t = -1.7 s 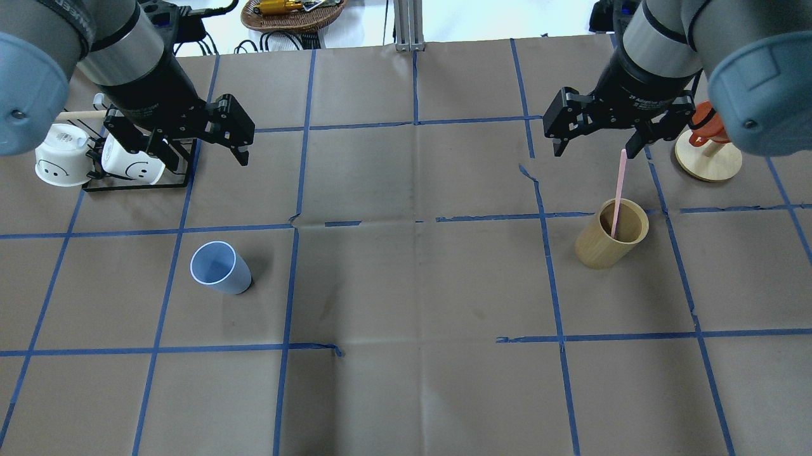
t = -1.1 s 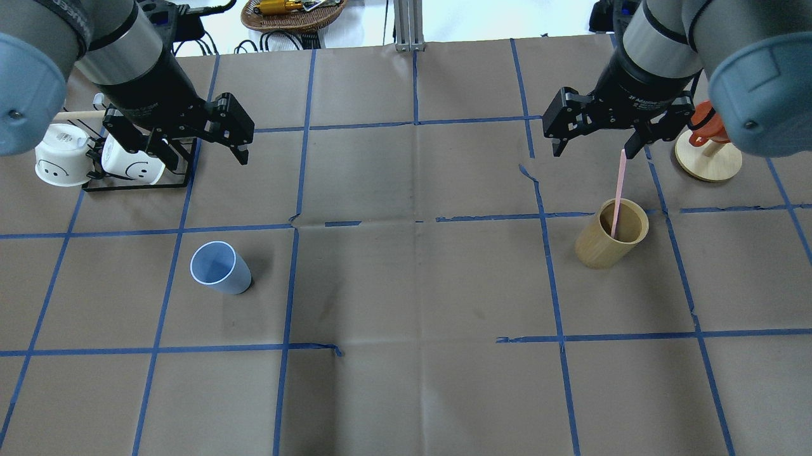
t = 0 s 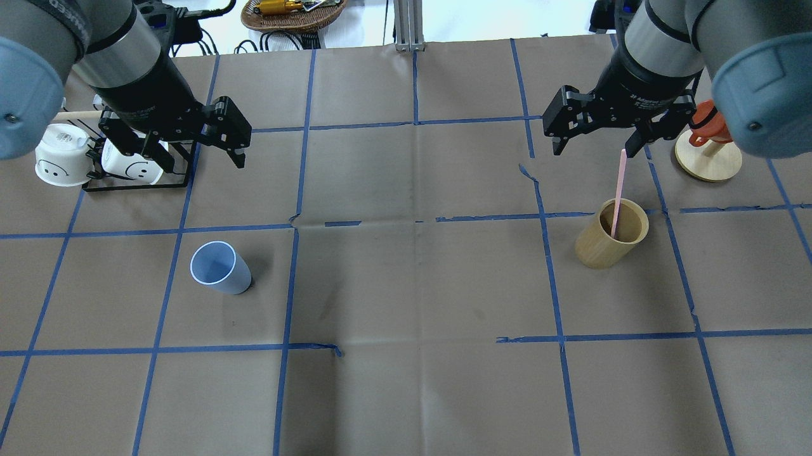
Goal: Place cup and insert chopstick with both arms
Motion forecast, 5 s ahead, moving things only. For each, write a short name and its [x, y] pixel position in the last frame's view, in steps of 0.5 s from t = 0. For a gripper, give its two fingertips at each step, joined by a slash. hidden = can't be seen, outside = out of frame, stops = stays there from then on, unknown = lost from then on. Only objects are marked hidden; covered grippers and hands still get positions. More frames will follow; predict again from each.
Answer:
light blue cup: [221, 267] [221, 267] [221, 267] [221, 267] [221, 267] [221, 268] [223, 266] [244, 243] [290, 216] [338, 214] [386, 212]
robot's left gripper: [172, 170]/[237, 165] [170, 207]/[232, 201] [183, 242]/[238, 234] [203, 257]/[253, 247] [215, 258]/[263, 249] [225, 266]/[267, 259] [242, 264]/[247, 263] [246, 239]/[249, 239] [330, 195]/[332, 195] [397, 196]/[400, 195] [413, 201]/[416, 200]
robot's right gripper: [559, 149]/[625, 152] [558, 148]/[625, 151] [558, 149]/[625, 152] [558, 150]/[624, 153] [557, 156]/[623, 160] [558, 159]/[622, 156] [569, 165]/[625, 144] [591, 161]/[647, 145] [613, 150]/[671, 138] [623, 146]/[682, 138] [621, 155]/[682, 152]

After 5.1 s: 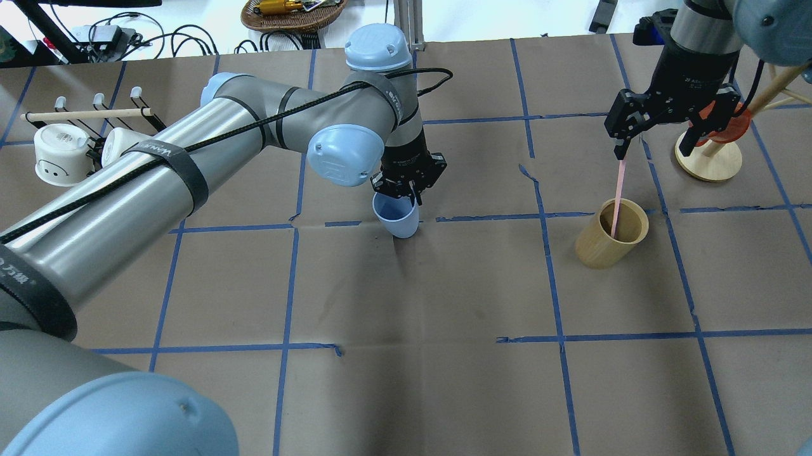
pink chopstick: [618, 199] [618, 199] [618, 199] [618, 199] [618, 199] [618, 199] [617, 197] [615, 194] [630, 170] [618, 105] [524, 69]
robot's left gripper: [415, 201]/[417, 200] [414, 201]/[426, 197] [388, 188]/[431, 174] [308, 172]/[364, 157] [217, 177]/[279, 170] [200, 189]/[263, 186] [199, 174]/[262, 171] stops
robot's right gripper: [620, 155]/[681, 152] [611, 152]/[668, 150] [606, 159]/[662, 157] [601, 163]/[655, 161] [599, 167]/[653, 165] [604, 167]/[645, 166] [618, 167]/[627, 166] [623, 158]/[628, 158] [640, 126]/[646, 126] [639, 48]/[646, 47] [540, 4]/[547, 4]

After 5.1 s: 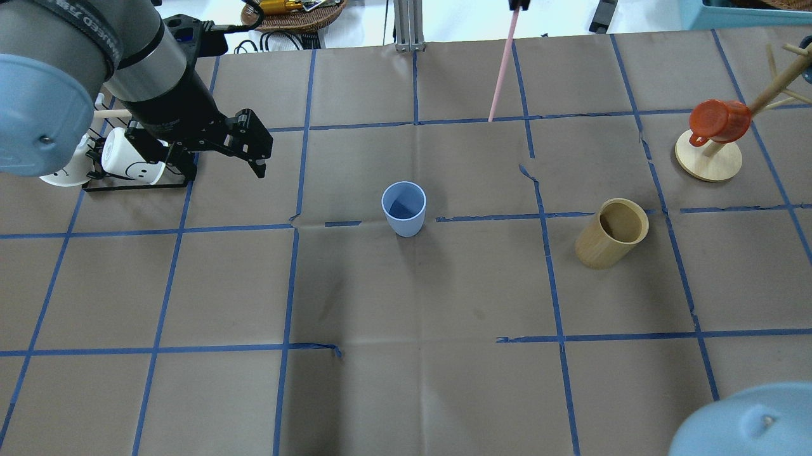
pink chopstick: [504, 62] [442, 83] [407, 119] [406, 132] [410, 140] [410, 146] [412, 161] [414, 174] stops
robot's right gripper: [516, 6]/[523, 6] [431, 42]/[438, 42] [402, 100]/[408, 100] [406, 102]/[412, 102] [412, 113]/[418, 114] [411, 123]/[417, 123] [413, 137]/[419, 137] [397, 133]/[434, 136] [409, 91]/[474, 94] [547, 69]/[617, 67] [583, 129]/[654, 127]

